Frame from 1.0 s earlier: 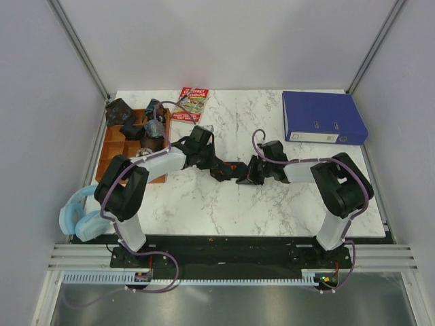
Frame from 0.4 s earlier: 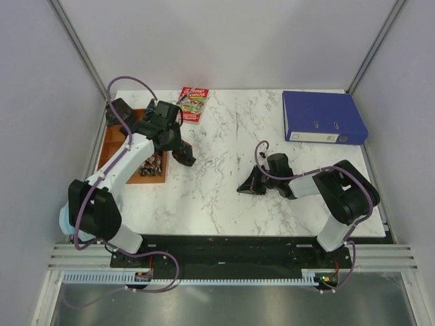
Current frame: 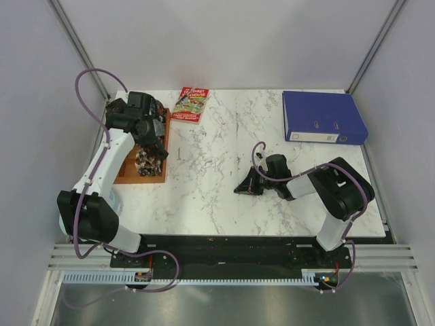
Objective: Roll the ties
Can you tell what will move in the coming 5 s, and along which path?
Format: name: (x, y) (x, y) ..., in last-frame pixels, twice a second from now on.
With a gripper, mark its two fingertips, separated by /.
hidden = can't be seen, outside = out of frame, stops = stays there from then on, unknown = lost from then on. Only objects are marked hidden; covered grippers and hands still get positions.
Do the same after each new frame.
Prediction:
dark rolled tie with orange pattern: (156, 149) (135, 143) (133, 145) stops
robot's left gripper: (148, 141)/(149, 141) (129, 136)/(130, 136) (125, 142)/(126, 142) (127, 145)/(128, 145) (128, 149)/(129, 149) (119, 156)/(138, 148) (114, 148)/(134, 139) (119, 145)/(140, 134) (128, 141)/(149, 135) (133, 162)/(149, 158) (140, 157)/(155, 157)

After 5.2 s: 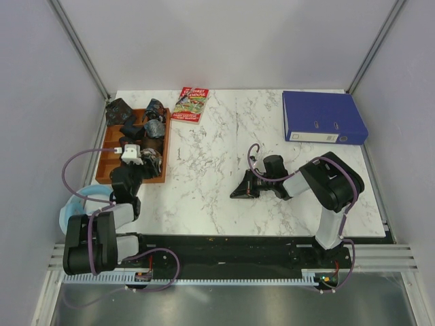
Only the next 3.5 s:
robot's left gripper: (143, 157)/(158, 157) (145, 155)/(159, 156) (147, 155)/(168, 157) stops
robot's right gripper: (231, 197)/(231, 197) (231, 197)/(231, 197) (231, 197)/(231, 197) (236, 196)/(236, 196) (241, 152)/(260, 151) (272, 159)/(295, 156) (296, 168)/(320, 169) (298, 158)/(321, 160)

